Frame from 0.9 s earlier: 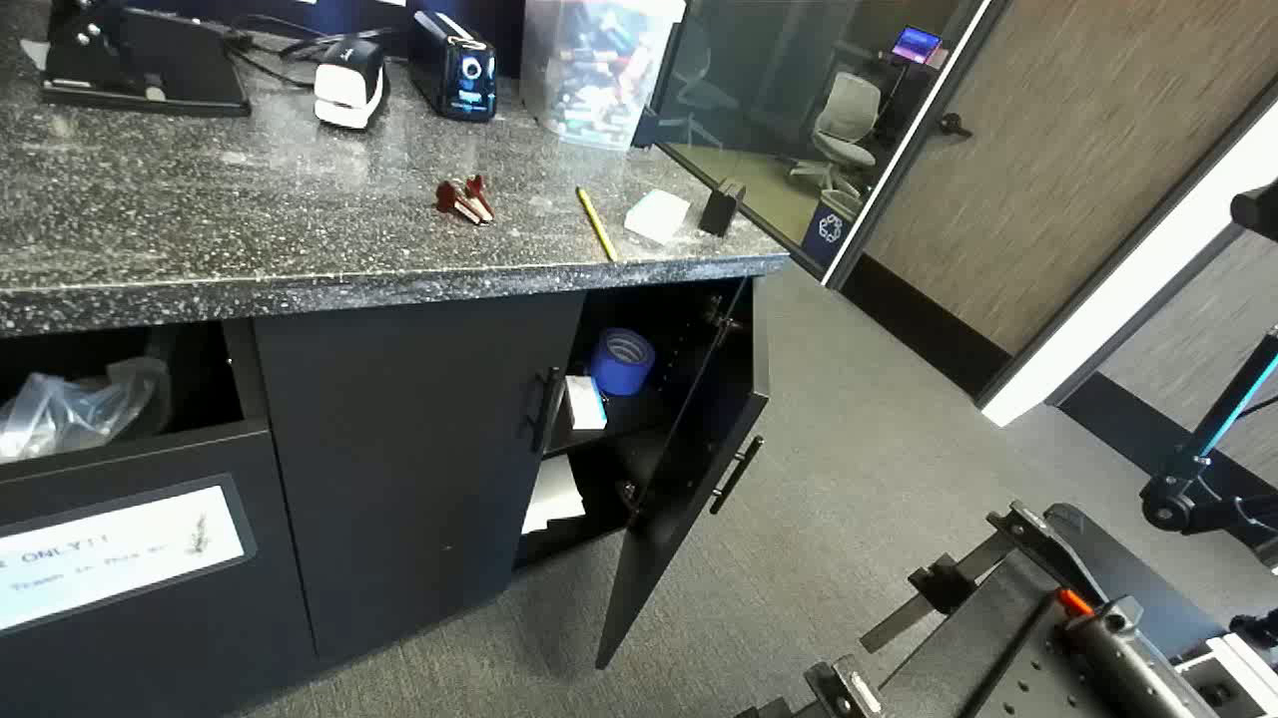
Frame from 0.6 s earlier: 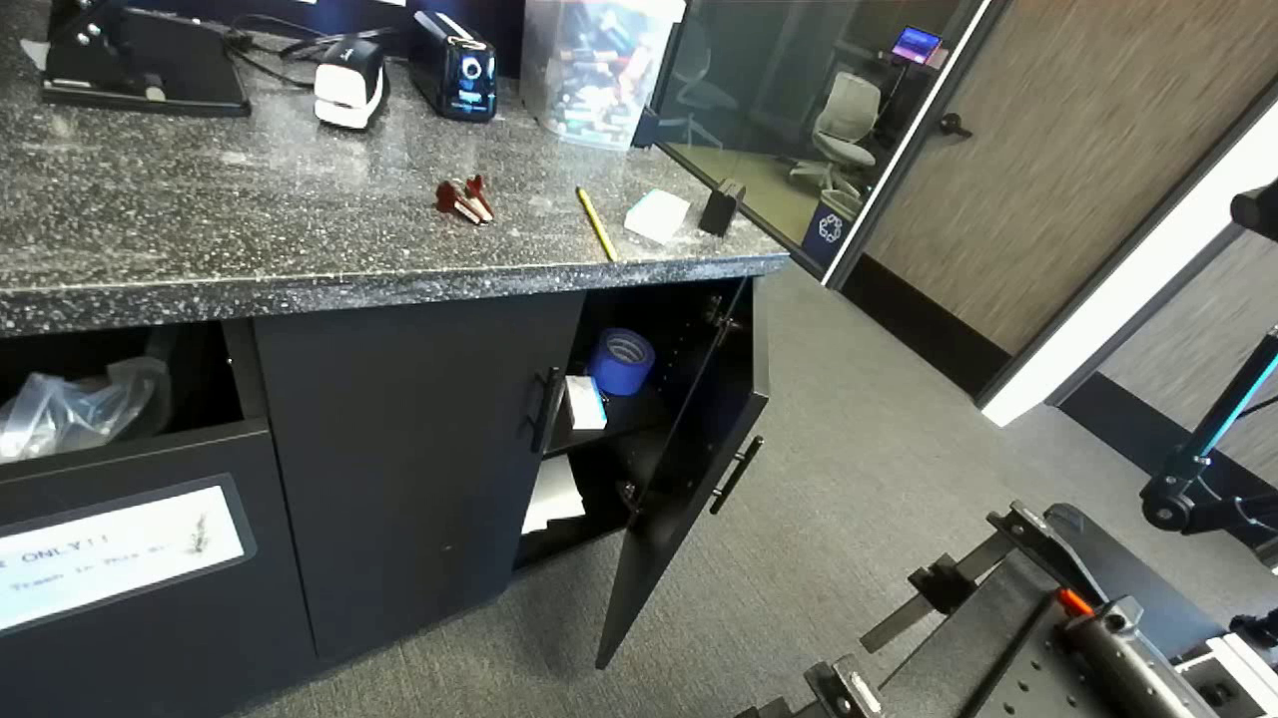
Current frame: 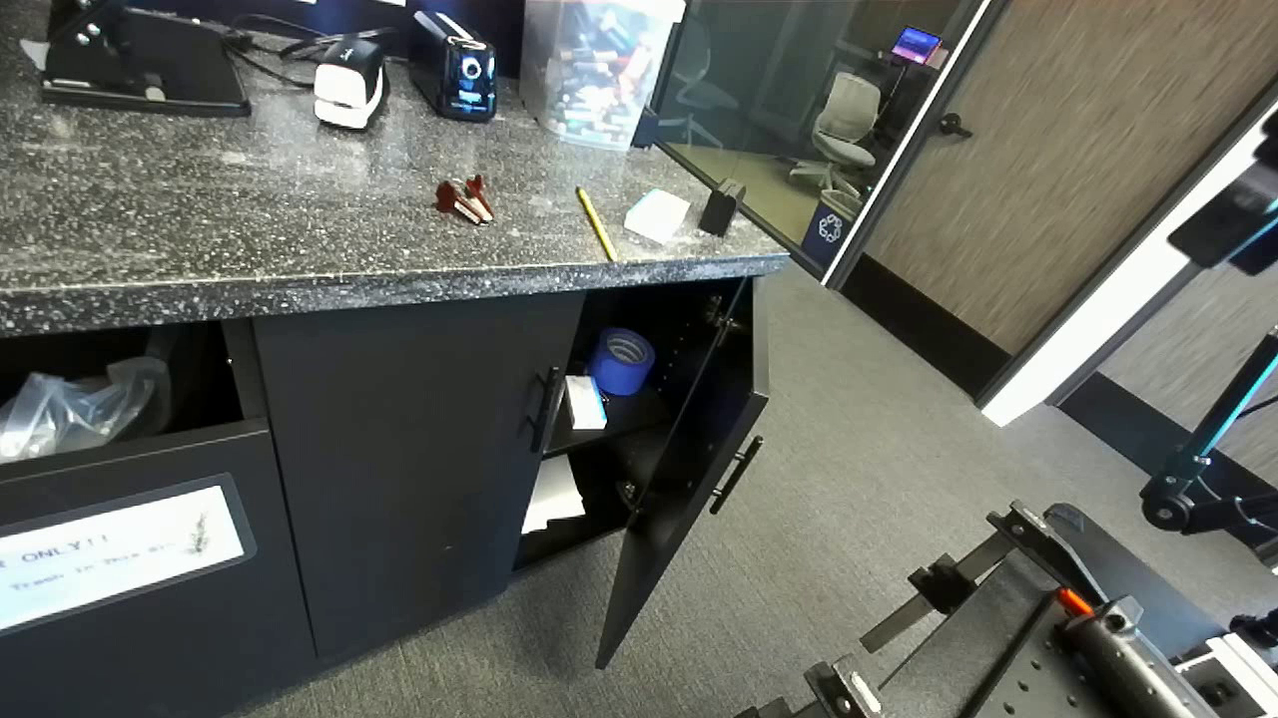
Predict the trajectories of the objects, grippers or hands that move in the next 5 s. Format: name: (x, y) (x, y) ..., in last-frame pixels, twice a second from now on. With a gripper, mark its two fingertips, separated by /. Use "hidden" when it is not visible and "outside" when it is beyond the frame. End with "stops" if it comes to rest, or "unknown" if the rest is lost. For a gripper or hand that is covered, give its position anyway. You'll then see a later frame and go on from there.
black cabinet door: (411, 465) (411, 465) (411, 465) (411, 465) (411, 465) (411, 465) (411, 465) (411, 465) (411, 465) (414, 474) (419, 494)
robot gripper: (1184, 251)/(1242, 263) (921, 346)/(994, 336) (697, 379)/(782, 358) (560, 410)/(646, 388) (508, 417)/(588, 393) (511, 402)/(585, 382) (516, 399)/(583, 381) (524, 402)/(572, 389) (533, 405)/(560, 398) (539, 422)/(555, 418) (543, 454)/(559, 450)

